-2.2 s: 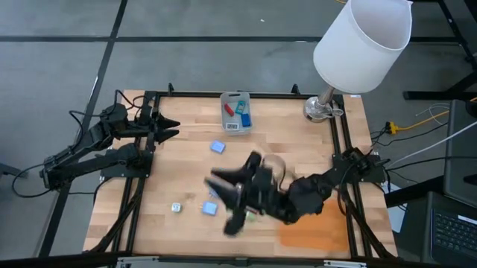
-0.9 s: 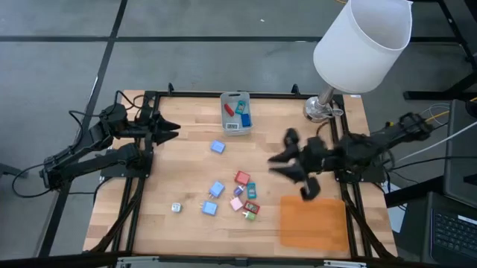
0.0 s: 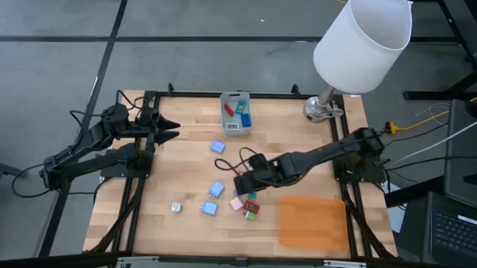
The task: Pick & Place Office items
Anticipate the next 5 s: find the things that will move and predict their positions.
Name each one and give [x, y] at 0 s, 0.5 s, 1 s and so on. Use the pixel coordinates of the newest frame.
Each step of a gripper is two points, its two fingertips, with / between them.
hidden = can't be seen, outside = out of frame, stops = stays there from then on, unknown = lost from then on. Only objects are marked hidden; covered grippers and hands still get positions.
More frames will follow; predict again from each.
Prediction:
robot's left gripper: [181, 126]/[181, 133] [181, 129]/[180, 137] [181, 129]/[180, 137] [181, 130]/[180, 138] [181, 132]/[180, 140] stops
robot's right gripper: [246, 183]/[252, 182] [245, 187]/[256, 185] [243, 190]/[252, 188] [245, 197]/[255, 196] [249, 193]/[258, 191] [245, 189]/[258, 187] [245, 196]/[257, 194] [247, 195]/[255, 194] [247, 197]/[254, 196] [233, 171]/[240, 173] [231, 128]/[237, 129]

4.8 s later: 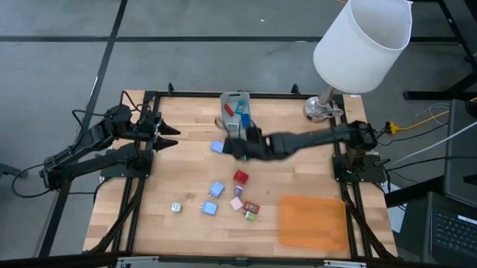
robot's left gripper: [181, 134]/[179, 142] [181, 128]/[181, 136] [180, 124]/[181, 132] [180, 124]/[181, 132] [181, 128]/[181, 135] stops
robot's right gripper: [232, 146]/[238, 148] [234, 102]/[240, 103] [234, 97]/[244, 98] [226, 123]/[236, 123] [247, 190]/[256, 184] [256, 207]/[264, 200] [248, 203]/[256, 196] [248, 214]/[255, 206] [247, 216]/[255, 209] [249, 210]/[254, 206] [247, 205]/[252, 202]

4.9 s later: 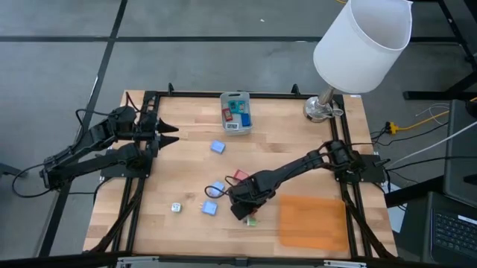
red flash drive: [250, 208] [250, 193] hidden hidden hidden [233, 117] stops
robot's left gripper: [179, 131]/[180, 139] [179, 130]/[180, 138] [179, 130]/[180, 138] [179, 129]/[180, 137] [178, 126]/[180, 134] [178, 125]/[180, 132] [190, 132]/[192, 140] [204, 138]/[205, 147] [206, 143]/[207, 152] [204, 154]/[204, 164] [174, 190]/[171, 200]
robot's right gripper: [248, 208]/[253, 205] [243, 198]/[248, 195] [234, 155]/[239, 153] [233, 113]/[239, 112] [235, 110]/[240, 109] [231, 110]/[243, 108] [200, 103]/[202, 102] [222, 119]/[213, 111] [239, 142]/[231, 131] [250, 155]/[254, 148] [254, 155]/[259, 147]

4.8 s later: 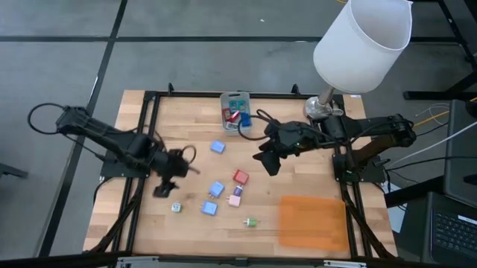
green and white charger: [176, 208] [176, 208] hidden hidden hidden hidden hidden hidden hidden hidden [259, 182]
robot's left gripper: [181, 179]/[177, 189] [179, 198]/[177, 209] [177, 205]/[175, 217] [177, 197]/[176, 208] [178, 192]/[174, 204] [177, 193]/[173, 204] [182, 195]/[180, 205] [179, 198]/[175, 207] [194, 208]/[193, 214] [229, 196]/[228, 204] [269, 180]/[268, 187]
robot's right gripper: [254, 157]/[258, 150] [253, 153]/[259, 146] [252, 158]/[258, 153] [245, 162]/[249, 155] [245, 160]/[249, 153] [245, 161]/[249, 153] [245, 161]/[249, 153] [245, 162]/[249, 155] [259, 176]/[253, 160] [315, 176]/[307, 161] [336, 167]/[328, 156]

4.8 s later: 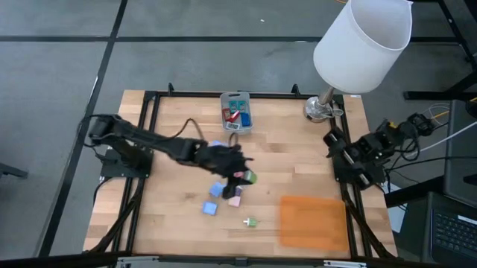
green and white charger: [250, 177] [273, 189] [295, 200] [296, 214] [299, 220] stops
green and white charger: [251, 222] [251, 222] [251, 222] [251, 222] [251, 222] [251, 222] hidden hidden hidden hidden [299, 199]
robot's left gripper: [254, 176]/[253, 183] [290, 192]/[288, 199] [297, 199]/[296, 207] [298, 193]/[295, 207] [264, 185]/[261, 200] [261, 199]/[262, 215] [255, 210]/[257, 227] [252, 212]/[253, 228] [251, 215]/[251, 226] [281, 212]/[282, 218] [304, 201]/[305, 206]
robot's right gripper: [334, 169]/[325, 156] [337, 168]/[328, 157] [337, 169]/[328, 159] [338, 170]/[328, 159] [338, 170]/[328, 159] [339, 173]/[329, 163] [342, 176]/[330, 167] stops

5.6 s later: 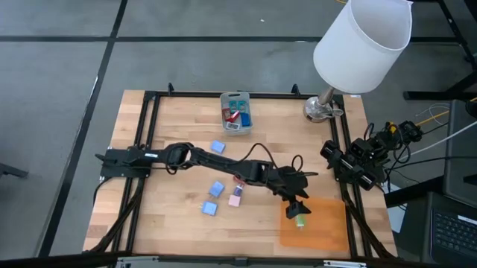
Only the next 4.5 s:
green and white charger: [300, 220] [293, 239] stops
pink charger: [234, 201] [234, 201] hidden hidden hidden hidden hidden hidden hidden [309, 199]
robot's left gripper: [309, 199]/[311, 213] [266, 187]/[265, 203] [245, 198]/[243, 215] [236, 200]/[234, 215] [240, 193]/[237, 208] [234, 201]/[232, 215] [234, 201]/[232, 214] [231, 206]/[231, 212] [261, 207]/[261, 212] [308, 205]/[308, 211]

